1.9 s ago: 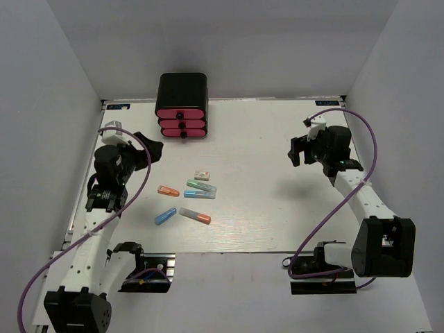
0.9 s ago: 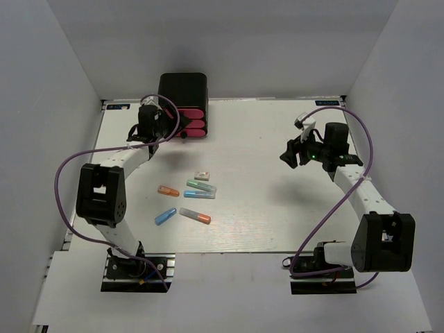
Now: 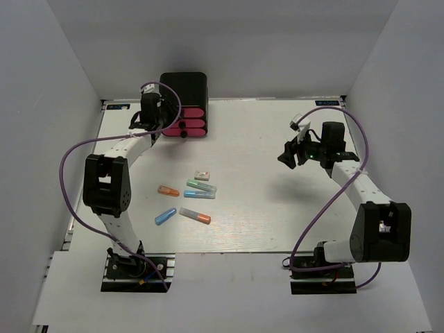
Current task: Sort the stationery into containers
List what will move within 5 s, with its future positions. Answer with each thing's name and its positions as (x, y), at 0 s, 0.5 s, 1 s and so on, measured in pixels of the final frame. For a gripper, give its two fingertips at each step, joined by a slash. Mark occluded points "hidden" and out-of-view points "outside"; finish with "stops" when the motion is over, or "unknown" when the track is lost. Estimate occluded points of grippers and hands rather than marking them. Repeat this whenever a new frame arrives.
pink top drawer: (180, 113) (180, 119) (179, 122) (179, 123) (179, 123) (179, 123) (179, 123) (179, 125) (180, 124) (181, 119) (183, 112)
small white eraser: (202, 176) (202, 176) (202, 176) (200, 176) (198, 174) (194, 163) (179, 126) (180, 128) (181, 130) (182, 117) hidden
robot's left gripper: (176, 116)/(183, 112) (171, 140)/(185, 132) (154, 147)/(171, 139) (149, 187)/(165, 175) (152, 194)/(166, 180) (154, 197)/(167, 182) (160, 191)/(171, 176) (167, 175)/(173, 165) (175, 152)/(177, 149) (179, 133)/(180, 129) (179, 125)/(182, 117)
robot's right gripper: (278, 157)/(288, 148) (251, 160)/(255, 146) (213, 177)/(215, 163) (203, 177)/(206, 162) (202, 177)/(203, 168) (202, 167)/(202, 164) (186, 119)/(187, 115) (184, 127)/(187, 114) (196, 107)/(196, 106) (233, 123)/(233, 122) (242, 133)/(243, 132)

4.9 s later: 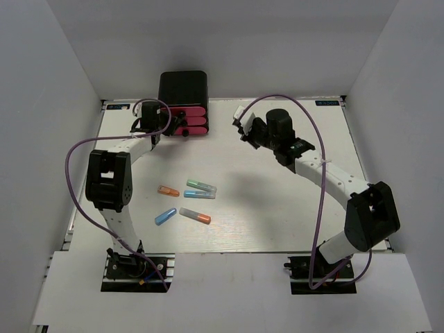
pink middle drawer: (184, 121) (184, 121) (185, 121) (185, 125) (184, 129) stops
green-capped highlighter: (201, 186) (201, 186) (201, 186) (201, 186) (201, 186) (201, 186) (201, 185) (192, 144) (183, 121) (185, 130) (187, 133)
robot's left gripper: (180, 124)/(182, 118) (180, 134)/(185, 122) (183, 128)/(187, 119) (183, 137)/(186, 131) (175, 152)/(183, 137) (154, 173)/(165, 159) (151, 196)/(161, 180) (170, 193)/(175, 187) (172, 188)/(183, 181) (179, 179)/(184, 174) (184, 161)/(187, 157)
robot's right gripper: (241, 132)/(242, 131) (244, 136)/(245, 135) (247, 139)/(247, 139) (238, 159)/(241, 145) (216, 185)/(215, 172) (203, 189)/(204, 179) (201, 186)/(202, 182) (196, 158)/(197, 152) (181, 120)/(183, 115) (183, 130)/(186, 117) (201, 125)/(203, 118)

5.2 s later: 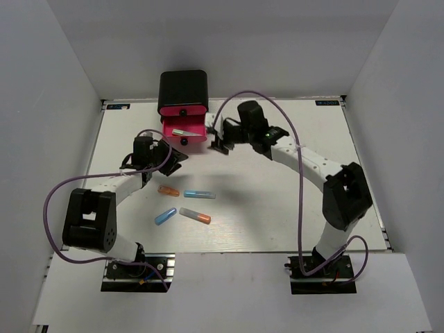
blue-capped highlighter: (200, 194) (200, 194) (200, 194) (196, 176) (184, 124) (185, 129) stops
orange-capped highlighter: (195, 216) (195, 216) (195, 216) (195, 216) (195, 216) (195, 216) (195, 216) (195, 216) (197, 171) (193, 130) (183, 126)
robot's left gripper: (180, 165)/(187, 156) (157, 186)/(173, 172) (165, 211)/(177, 190) (172, 222)/(180, 199) (174, 225)/(182, 202) (175, 224)/(183, 201) (179, 225)/(188, 205) (184, 222)/(191, 211) (194, 179)/(198, 174) (185, 130)/(188, 123) (175, 130)/(177, 120)
robot's right gripper: (208, 149)/(209, 134) (210, 198)/(209, 181) (204, 200)/(204, 191) (208, 185)/(209, 180) (189, 127)/(191, 121) (187, 130)/(190, 118) (193, 130)/(199, 112) (218, 146)/(227, 128) (234, 164)/(241, 149) (242, 169)/(244, 166) (243, 175)/(247, 167)

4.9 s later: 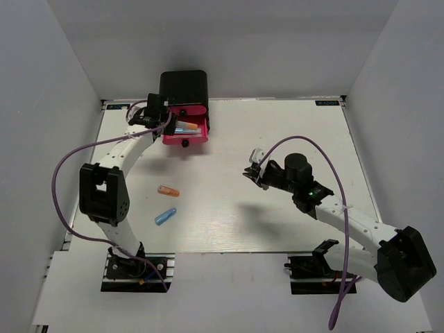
pink middle drawer: (185, 131) (185, 131) (185, 131) (185, 131) (185, 128) (186, 122) (186, 119) stops
pink bottom drawer: hidden hidden hidden hidden hidden (188, 128) (188, 128) (188, 128) (188, 129) (188, 134) (187, 139)
orange-capped highlighter: (182, 124) (183, 129) (183, 133) (183, 133) (183, 127) hidden hidden hidden hidden hidden hidden
robot's left gripper: (175, 127)/(176, 120) (172, 129)/(177, 111) (175, 143)/(175, 143) (177, 151)/(177, 151) (177, 143)/(178, 142) (180, 134)/(183, 127) (184, 132)/(185, 128) (184, 135)/(187, 127) (187, 133)/(189, 126) (185, 145)/(187, 139) (176, 161)/(186, 146)
robot's right gripper: (244, 173)/(245, 169) (243, 177)/(249, 165) (254, 175)/(254, 175) (257, 176)/(257, 176) (259, 176)/(259, 176) (259, 177)/(259, 177) (259, 177)/(259, 177) (259, 177)/(259, 177) (259, 178)/(259, 178) (258, 178)/(258, 178) (244, 185)/(250, 167)

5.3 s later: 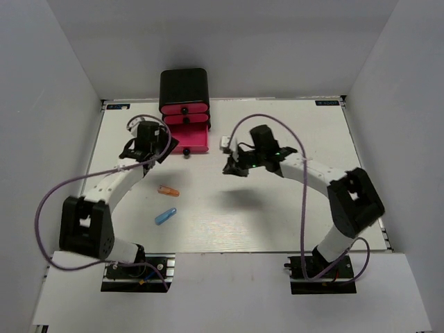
short translucent orange tube: (169, 191) (169, 191) (168, 190) (167, 189) (179, 168) (190, 136) (191, 144) stops
short translucent blue tube: (166, 216) (166, 216) (166, 216) (166, 216) (166, 216) (166, 216) (166, 217) (169, 219) (174, 223) (197, 166) (196, 128)
robot's left gripper: (168, 151)/(177, 141) (145, 168)/(157, 159) (138, 189)/(154, 179) (140, 196)/(157, 186) (150, 205)/(163, 196) (158, 213)/(175, 203) (159, 215)/(177, 207) (162, 218)/(180, 213) (171, 220)/(178, 219) (195, 166)/(200, 162) (193, 127)/(194, 121)
robot's right gripper: (223, 173)/(223, 171) (173, 197)/(174, 185) (166, 198)/(168, 186) (168, 191)/(170, 184) (184, 170)/(186, 165) (191, 133)/(192, 129) (189, 140)/(192, 129) (205, 131)/(210, 119) (219, 142)/(225, 130) (239, 155)/(239, 155) (252, 165)/(252, 165)

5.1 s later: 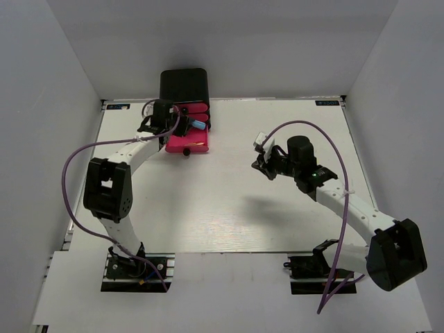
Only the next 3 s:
pink bottom drawer: (187, 139) (187, 139) (187, 139) (187, 139) (187, 136) (187, 130) (188, 127)
short translucent blue tube: (195, 123) (192, 132) (194, 137) (194, 137) hidden hidden hidden
robot's left gripper: (191, 125)/(193, 119) (184, 132)/(189, 118) (182, 140)/(182, 140) (180, 164)/(180, 164) (177, 154)/(179, 145) (181, 144)/(183, 131) (184, 141)/(185, 126)

